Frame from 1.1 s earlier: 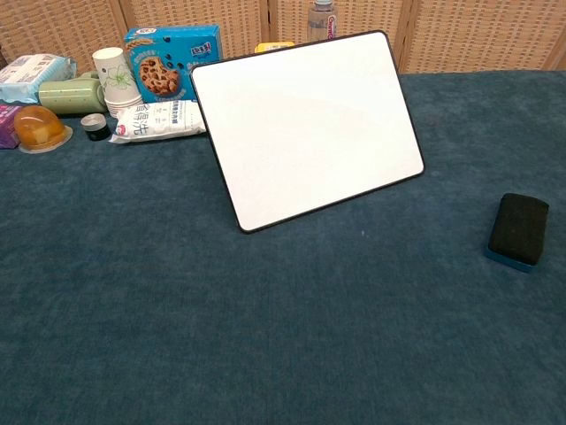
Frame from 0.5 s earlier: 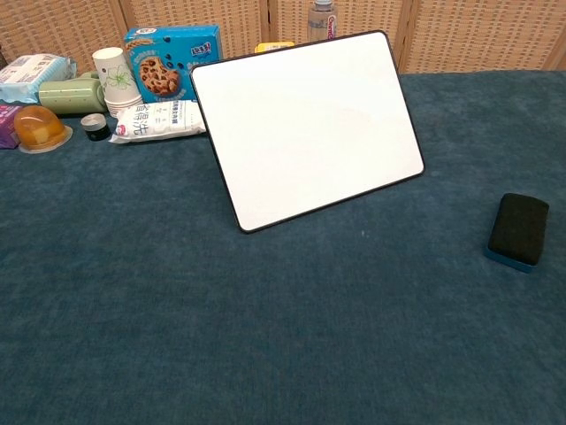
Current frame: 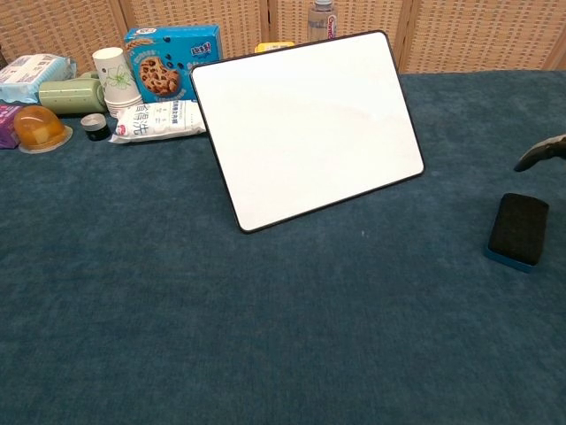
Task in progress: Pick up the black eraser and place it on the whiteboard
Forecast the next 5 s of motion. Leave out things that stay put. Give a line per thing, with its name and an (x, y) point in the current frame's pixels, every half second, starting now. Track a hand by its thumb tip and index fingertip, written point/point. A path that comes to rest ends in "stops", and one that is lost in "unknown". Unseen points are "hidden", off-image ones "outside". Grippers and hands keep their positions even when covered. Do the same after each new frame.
black eraser with blue base: (517, 232) (514, 230) (518, 230) (504, 166) (431, 125) (386, 101) (376, 97) (364, 101) (359, 112) (360, 118) (363, 123)
five-fingered robot hand: (564, 228)/(516, 169) (525, 262)/(470, 212) (519, 265)/(481, 224) (489, 197)/(470, 152) (409, 149)/(404, 101) (358, 124)/(360, 78) (345, 116)/(350, 72) (334, 118)/(340, 75) (328, 130)/(333, 88) (334, 136)/(331, 51) (350, 134)/(351, 29)

